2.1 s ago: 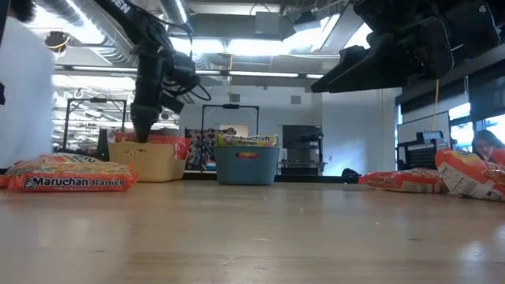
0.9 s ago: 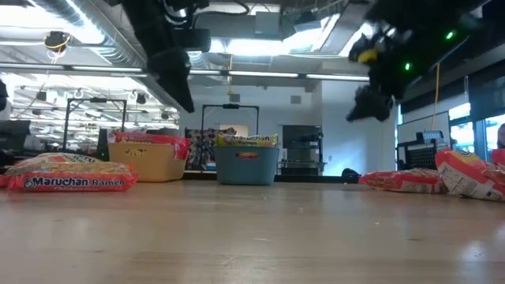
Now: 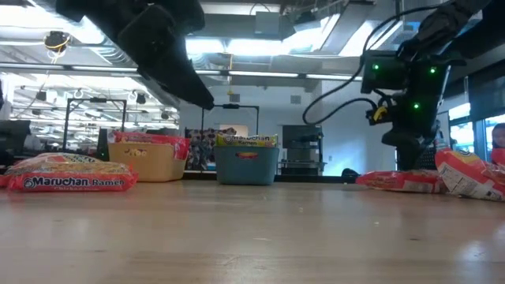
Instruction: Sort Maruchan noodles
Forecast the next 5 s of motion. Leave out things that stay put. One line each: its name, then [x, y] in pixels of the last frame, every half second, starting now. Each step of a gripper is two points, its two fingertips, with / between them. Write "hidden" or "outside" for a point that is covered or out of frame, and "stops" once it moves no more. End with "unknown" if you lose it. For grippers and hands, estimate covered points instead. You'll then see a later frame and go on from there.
red Saucy Noods spicy chicken packet: [402, 181] [372, 181] [357, 184] [356, 183] [356, 183] [334, 183] [302, 184] [304, 184] [313, 182] [303, 182] [300, 182]
robot's left gripper: [212, 107]/[212, 103] [226, 142]/[227, 143] [259, 185]/[263, 188] [300, 165]/[311, 165] [296, 182]/[308, 184] [276, 176]/[289, 183] [262, 155]/[274, 161] [267, 159]/[275, 164] [256, 173]/[267, 183] [238, 150]/[245, 159] [248, 146]/[255, 152]
robot's right gripper: [404, 174]/[404, 174] [369, 172]/[370, 172] [350, 174]/[350, 174] [342, 150]/[342, 150] [384, 179]/[384, 179] [367, 197]/[367, 197] [343, 165]/[343, 165] [338, 148]/[338, 148] [358, 185]/[358, 185] [369, 172]/[369, 172] [318, 139]/[317, 142]

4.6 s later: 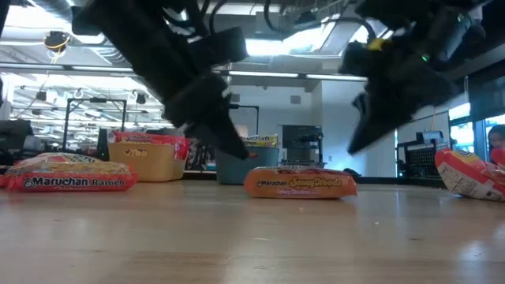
red Saucy Noods spicy chicken packet: [300, 182] [300, 182] [300, 182] [300, 182] [303, 177] [310, 159] [313, 149] [323, 140] [322, 137] [318, 133] [313, 128]
robot's left gripper: [239, 149]/[246, 157] [253, 150]/[261, 157] [269, 174]/[276, 186] [270, 178]/[278, 189] [271, 177]/[279, 188] [276, 154]/[285, 168] [264, 143]/[270, 158] [244, 122]/[252, 122] [273, 114]/[283, 107] [276, 122]/[289, 117] [285, 126]/[294, 117]
robot's right gripper: [351, 155]/[351, 155] [308, 138]/[308, 145] [296, 167]/[296, 185] [302, 164]/[302, 192] [299, 161]/[297, 190] [286, 144]/[283, 167] [295, 148]/[292, 159] [306, 144]/[302, 147] [297, 134]/[293, 138] [295, 132]/[290, 136] [290, 126]/[285, 131]

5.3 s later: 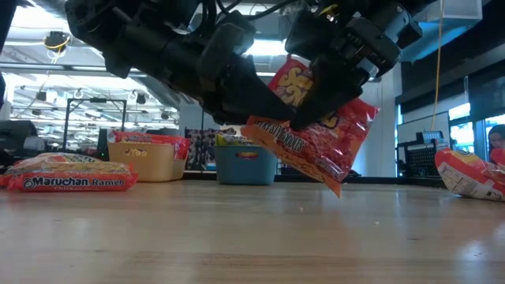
red Saucy Noods spicy chicken packet: [311, 125] [304, 130] [297, 134] [307, 81] [309, 46] [312, 33] [312, 40] [305, 66] [278, 85] [278, 88] [273, 86]
robot's left gripper: [284, 128]/[291, 121] [283, 130]/[288, 126] [271, 137]/[275, 135] [281, 90]/[287, 86] [285, 53]/[292, 43] [289, 45]/[297, 34] [286, 44]/[293, 35] [254, 19]/outside [255, 52]/[260, 34] [273, 76]/[280, 60] [273, 92]/[277, 83]
robot's right gripper: [290, 125]/[285, 130] [300, 118]/[291, 129] [368, 118]/[352, 123] [375, 126]/[359, 136] [357, 61]/[339, 80] [321, 29]/[305, 50] [306, 47]/[300, 54] [300, 76]/[296, 81] [275, 100]/[272, 104] [275, 105]/[272, 109] [275, 104]/[272, 109]

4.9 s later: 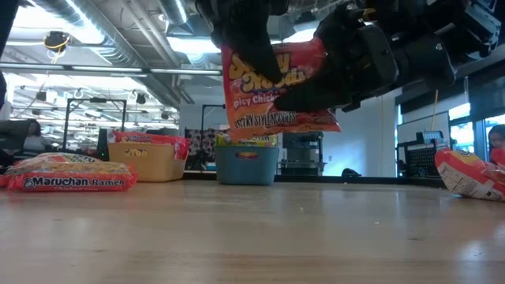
red Saucy Noods spicy chicken packet: [278, 88] [253, 75] [188, 63] [154, 74] [148, 114] [144, 136] [140, 141] [136, 146] stops
robot's left gripper: [272, 93]/[278, 83] [264, 83]/[265, 77] [178, 54]/[177, 50] [149, 69]/[150, 70] [152, 110]/[152, 113] [144, 139]/[144, 142] [137, 140]/[139, 145] [143, 129]/[147, 133] [138, 129]/[141, 134] [183, 91]/[187, 90] [203, 112]/[204, 107]
robot's right gripper: [275, 104]/[273, 109] [291, 101]/[282, 111] [315, 98]/[302, 109] [315, 104]/[303, 114] [322, 111]/[308, 120] [323, 110]/[308, 118] [323, 110]/[309, 118] [323, 109]/[308, 118] [323, 105]/[308, 116] [328, 110]/[313, 123] [430, 115]/[419, 120]

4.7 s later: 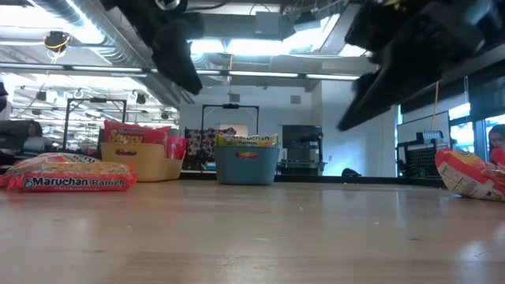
orange and yellow Maruchan ramen packet: [478, 175] [475, 178] [471, 181] [428, 184] [364, 182] [359, 182] [353, 182] [322, 181] [305, 181] [302, 180] [299, 179]
robot's left gripper: [198, 92]/[201, 88] [205, 118]/[205, 111] [216, 146]/[213, 142] [225, 155]/[224, 151] [243, 137]/[243, 129] [258, 119]/[263, 109] [280, 159]/[288, 153] [275, 164]/[283, 160] [269, 154]/[279, 145] [278, 192]/[294, 176] [290, 181]/[302, 162]
robot's right gripper: [354, 117]/[339, 129] [460, 122]/[459, 118] [458, 171]/[462, 163] [394, 166]/[396, 175] [332, 157]/[331, 169] [364, 143]/[362, 149] [396, 184]/[397, 187] [365, 177]/[361, 186] [362, 181]/[359, 187] [350, 196]/[348, 199] [344, 190]/[340, 194]

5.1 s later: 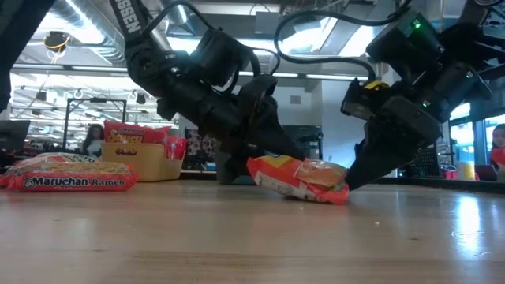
orange and yellow Maruchan ramen packet: [298, 179] [294, 165] [290, 151] [286, 137] [217, 88] [141, 65] [65, 48] [3, 34] hidden hidden [5, 96]
robot's left gripper: [292, 179]/[302, 162] [298, 170]/[302, 163] [302, 161]/[302, 161] [293, 120]/[293, 119] [231, 66]/[231, 66] [136, 47]/[136, 47] [37, 39]/[37, 39] outside outside outside outside
robot's right gripper: [342, 188]/[339, 192] [342, 188]/[339, 192] [366, 182]/[359, 187] [381, 177]/[374, 183] [378, 174]/[371, 181] [375, 173]/[370, 180] [372, 173]/[368, 178] [371, 173]/[366, 177] [369, 173]/[364, 176] [370, 177]/[365, 178] [361, 165]/[355, 171]

